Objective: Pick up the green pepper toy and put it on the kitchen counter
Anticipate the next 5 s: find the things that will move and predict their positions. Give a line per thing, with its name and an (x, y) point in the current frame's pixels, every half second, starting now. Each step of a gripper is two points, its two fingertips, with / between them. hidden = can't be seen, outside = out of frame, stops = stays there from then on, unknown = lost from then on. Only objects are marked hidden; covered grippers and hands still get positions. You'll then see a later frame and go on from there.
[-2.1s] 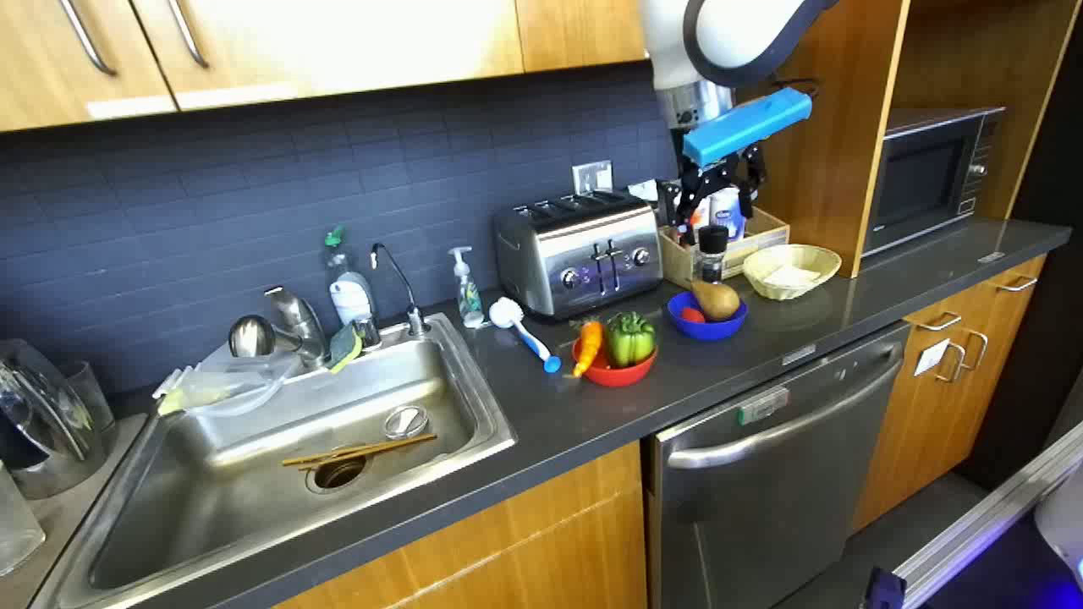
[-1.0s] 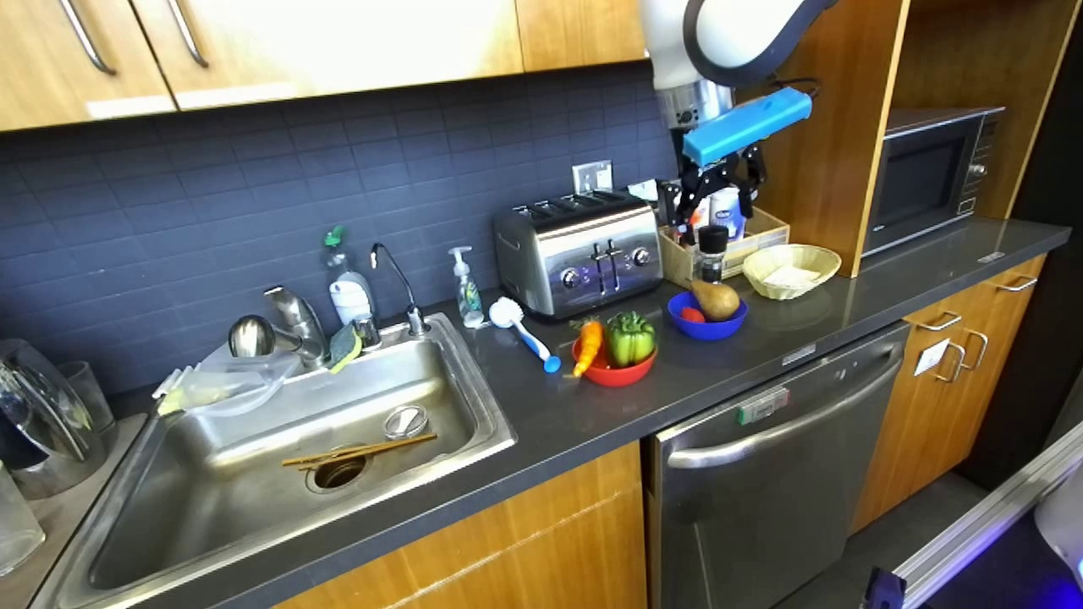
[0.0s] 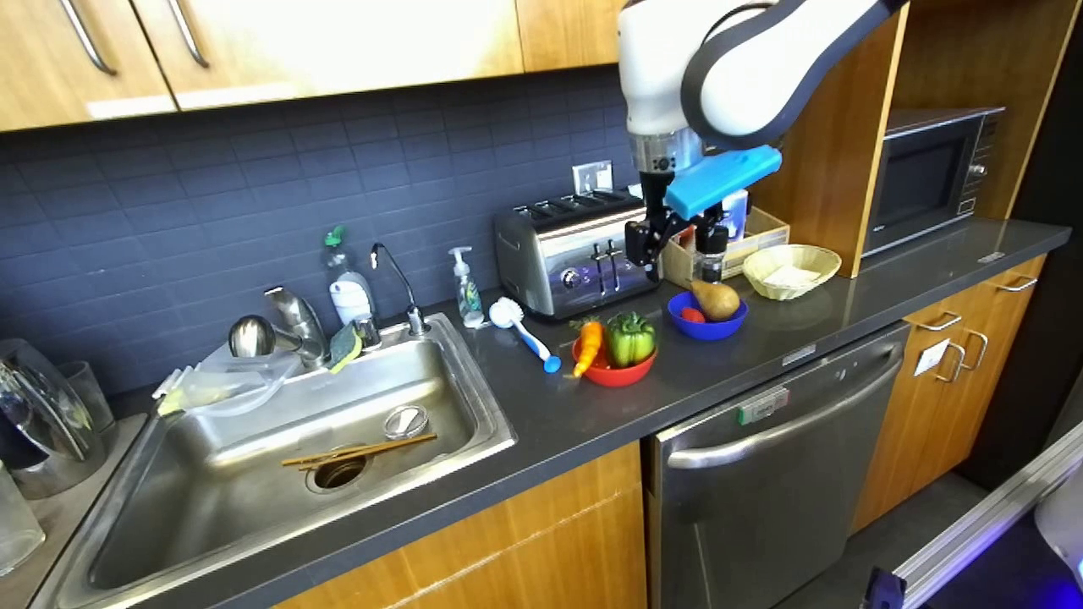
gripper: (700, 252)/(655, 278) (677, 277)/(636, 304) (653, 299)/(620, 333) (638, 294)/(610, 328) (641, 287)/(612, 318) (651, 299)/(623, 330) (639, 308)/(612, 343) (638, 308)/(612, 343) (645, 307)/(618, 341) (650, 315)/(626, 350) (651, 320)/(628, 355)

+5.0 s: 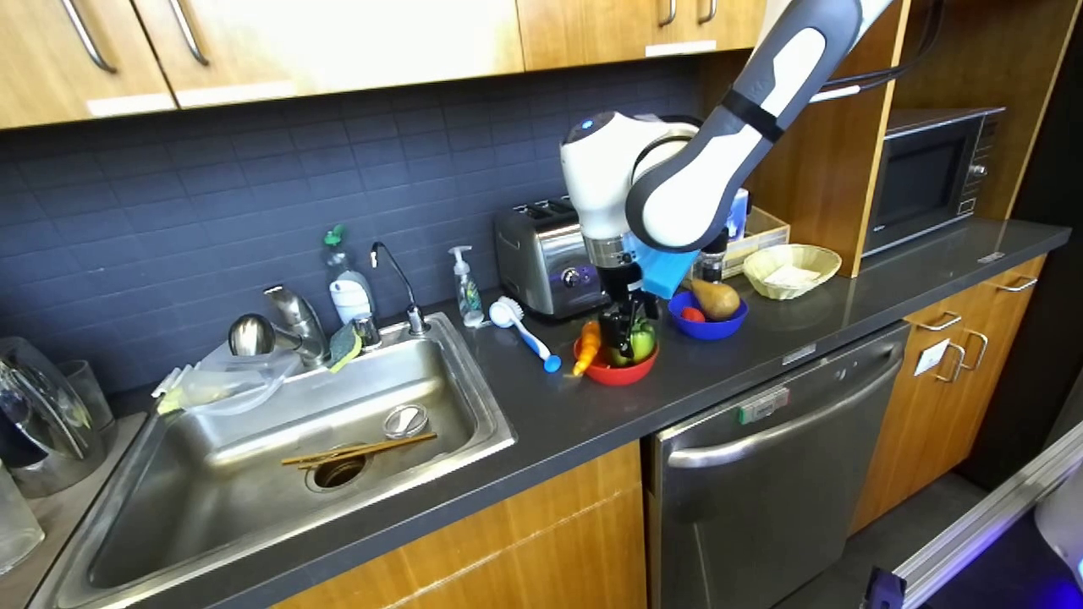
green pepper toy: (630, 342) (629, 342) (619, 343) (617, 339) (623, 329) (634, 314) (643, 305) (659, 303) (673, 312) (687, 321) (698, 328)
orange carrot toy: (587, 345) (585, 344) (575, 328) (571, 321) stops
gripper: (651, 320)/(628, 355) (647, 322)/(627, 358) (635, 323)/(617, 357) (632, 319)/(613, 353) (642, 308)/(622, 342) (651, 293)/(629, 327) (659, 284)/(637, 318) (679, 281)/(654, 313) (696, 291)/(670, 323) (706, 301)/(678, 332) (719, 307)/(690, 339)

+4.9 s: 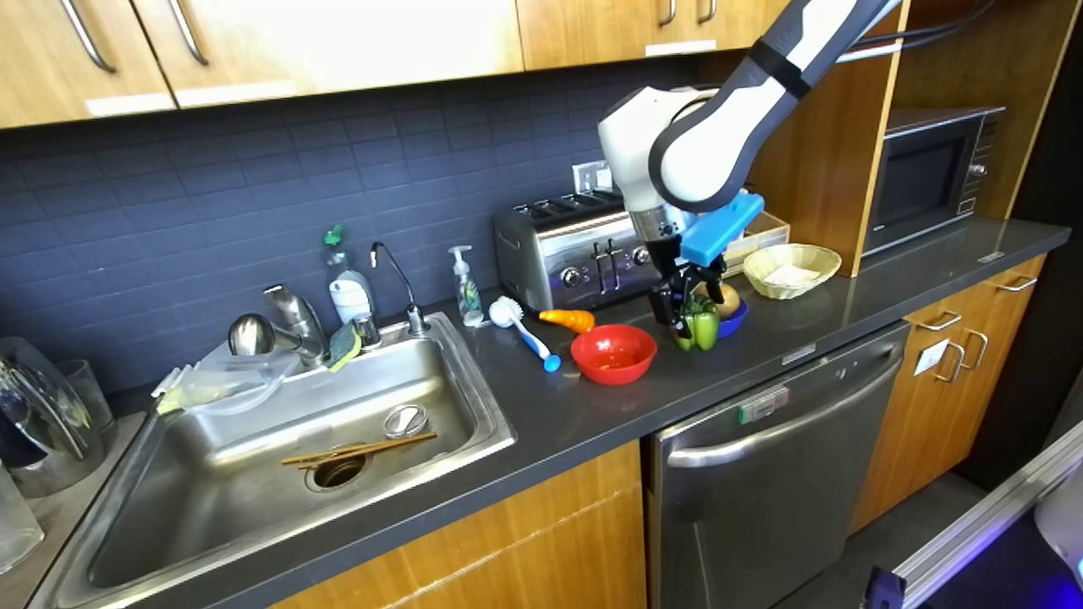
green pepper toy: (696, 326) (704, 334) (704, 343) (694, 347) stops
gripper: (716, 306)/(687, 337) (724, 313)/(696, 345) (721, 321)/(695, 355) (710, 323)/(687, 358) (708, 322)/(684, 356) (709, 324)/(687, 357) (710, 324)/(686, 359) (705, 322)/(682, 357) (688, 308)/(668, 346) (676, 300)/(657, 339) (647, 303)/(631, 343)

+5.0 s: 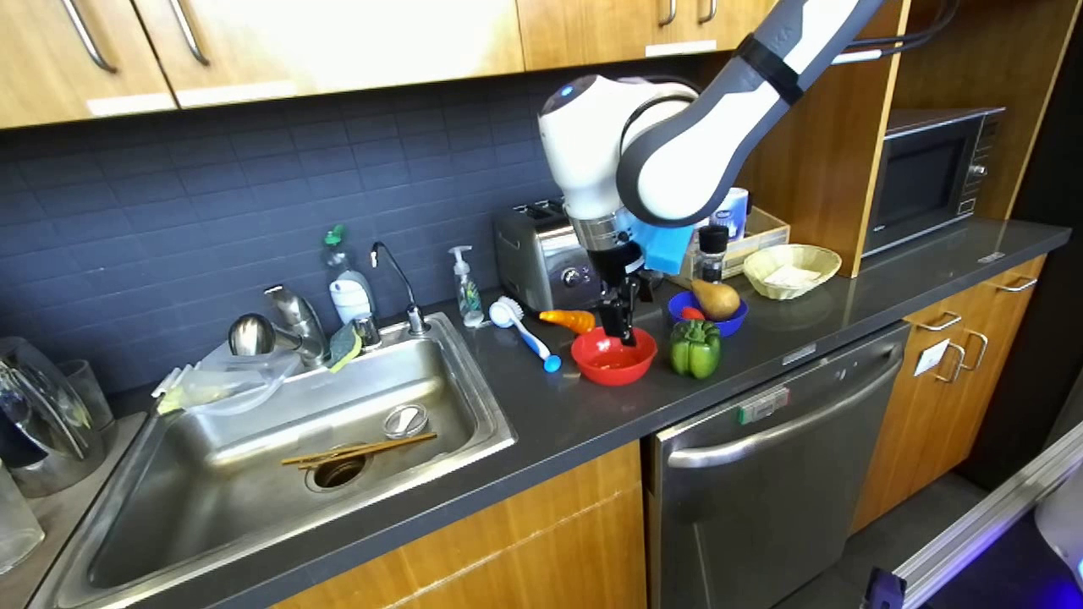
orange carrot toy: (570, 320) (570, 320) (570, 320) (570, 320) (570, 320) (569, 318) (561, 330) (552, 344) stops
gripper: (647, 303)/(631, 343) (619, 310)/(606, 351) (595, 303)/(586, 344) (584, 299)/(576, 339) (574, 298)/(567, 337) (564, 300)/(559, 338) (562, 312)/(560, 329) (558, 316)/(558, 317) (564, 312)/(562, 332) (565, 326)/(561, 362) (563, 329)/(559, 362)

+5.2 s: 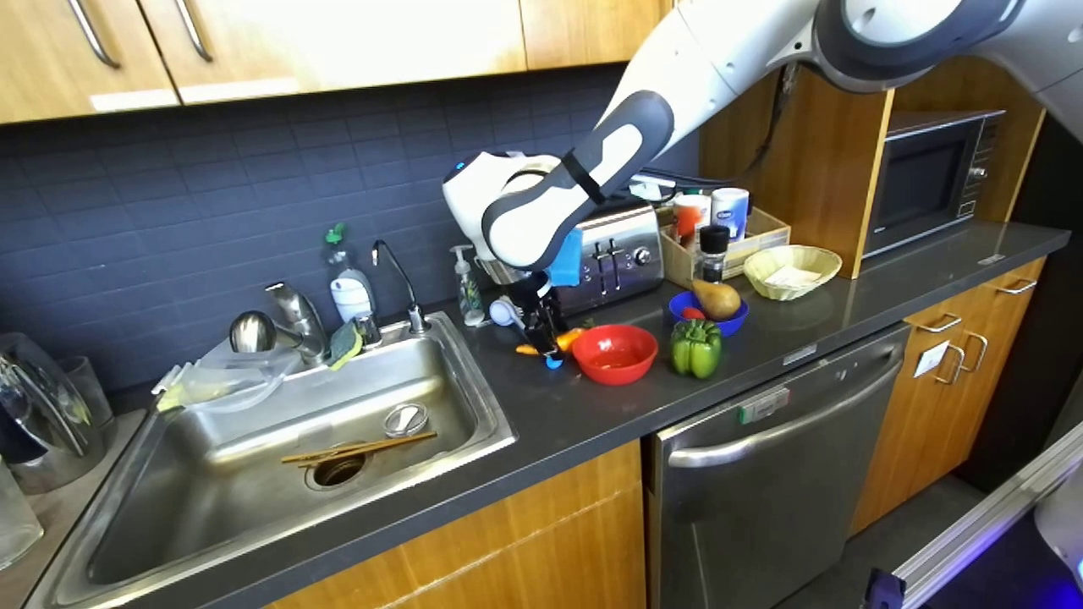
orange carrot toy: (553, 343) (576, 342) (571, 330) (565, 317) (562, 304) (578, 295) (586, 294) (583, 318) (580, 328) stops
blue and white dish brush: (523, 332) (526, 325) (521, 318) (516, 311) (512, 304) (521, 304) (526, 306) (527, 317) stops
gripper: (563, 331)/(559, 357) (567, 339)/(565, 350) (563, 333)/(562, 343) (546, 317)/(544, 328) (545, 299)/(544, 310) (563, 291)/(563, 302) (573, 287)/(572, 299) (573, 291)/(572, 303) (573, 292)/(572, 304) (576, 290)/(571, 318) (583, 291)/(578, 321)

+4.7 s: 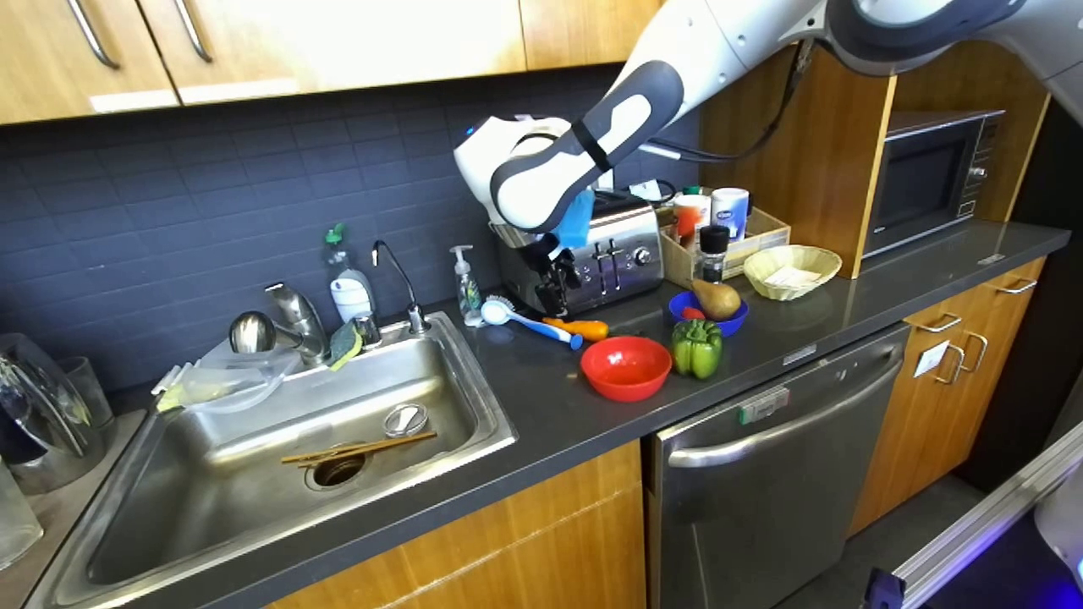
orange carrot toy: (580, 328) (580, 328) (580, 328) (580, 328) (579, 328) (575, 325) (554, 307) (554, 299) (574, 290) (592, 293) (599, 297)
gripper: (577, 288)/(571, 320) (592, 294)/(586, 323) (606, 306)/(601, 335) (613, 323)/(611, 346) (612, 333)/(610, 345) (609, 331)/(607, 343) (588, 309)/(585, 321) (588, 301)/(586, 313) (610, 293)/(607, 306) (627, 296)/(623, 310) (634, 304)/(629, 321)

